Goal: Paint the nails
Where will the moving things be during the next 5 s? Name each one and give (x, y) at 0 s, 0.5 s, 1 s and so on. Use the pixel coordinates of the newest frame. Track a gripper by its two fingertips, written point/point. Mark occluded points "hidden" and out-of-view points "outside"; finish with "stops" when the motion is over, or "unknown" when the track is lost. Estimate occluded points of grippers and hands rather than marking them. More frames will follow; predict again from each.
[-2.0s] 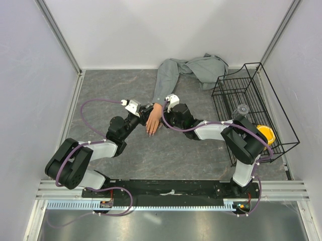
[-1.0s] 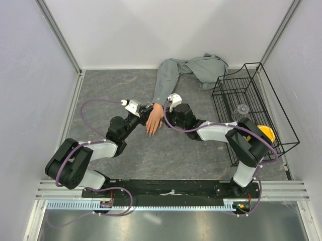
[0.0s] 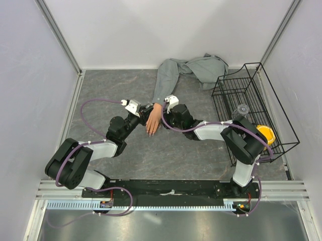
glass nail polish bottle: (149, 105) (149, 105) (149, 105) (149, 105) (149, 106) (152, 110) (157, 120) (156, 133) (155, 137) stops
black polish brush cap: (162, 122) (162, 121) (164, 121) (163, 121) (164, 122) (170, 122) (181, 119) (167, 138) (159, 131) (154, 127) (155, 127)
robot's left gripper: (151, 106)/(153, 107) (151, 106)/(153, 107) (151, 106)/(153, 107) (151, 106)/(153, 107) (151, 106)/(153, 107) (154, 106)/(156, 107) (160, 119)/(161, 121) (159, 133)/(160, 135) (158, 138)/(158, 140) stops
robot's right gripper: (161, 121)/(162, 120) (162, 120)/(162, 119) (164, 120)/(165, 119) (163, 121)/(164, 120) (161, 122)/(161, 121) (168, 115)/(169, 115) (182, 115)/(183, 115) (169, 133)/(170, 132) (159, 129)/(160, 128) (153, 124)/(154, 123) (155, 125)/(156, 124)

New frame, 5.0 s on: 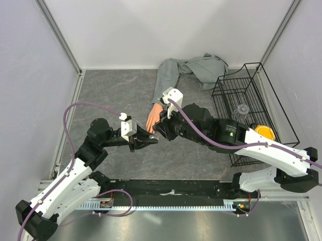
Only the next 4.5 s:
glass nail polish bottle: (154, 138) (154, 138) (154, 138) (153, 139) (152, 140) (152, 140) (153, 139) (156, 142) (155, 150) (154, 151)
black polish brush cap: (155, 128) (156, 129) (155, 129) (155, 133) (155, 136) (155, 137) (157, 136) (159, 139) (158, 146) (157, 147)
robot's left gripper: (157, 138)/(158, 141) (157, 138)/(158, 141) (157, 138)/(158, 141) (157, 138)/(158, 141) (157, 141)/(157, 143) (156, 142)/(157, 144) (158, 140)/(158, 142) (161, 142)/(161, 145) (158, 153)/(157, 155) (158, 153)/(157, 155)
robot's right gripper: (155, 125)/(156, 124) (156, 126)/(157, 125) (156, 127)/(157, 126) (155, 129)/(156, 128) (154, 135)/(155, 134) (154, 135)/(155, 134) (151, 137)/(164, 129) (157, 152)/(164, 135) (158, 147)/(161, 136) (156, 148)/(157, 143)

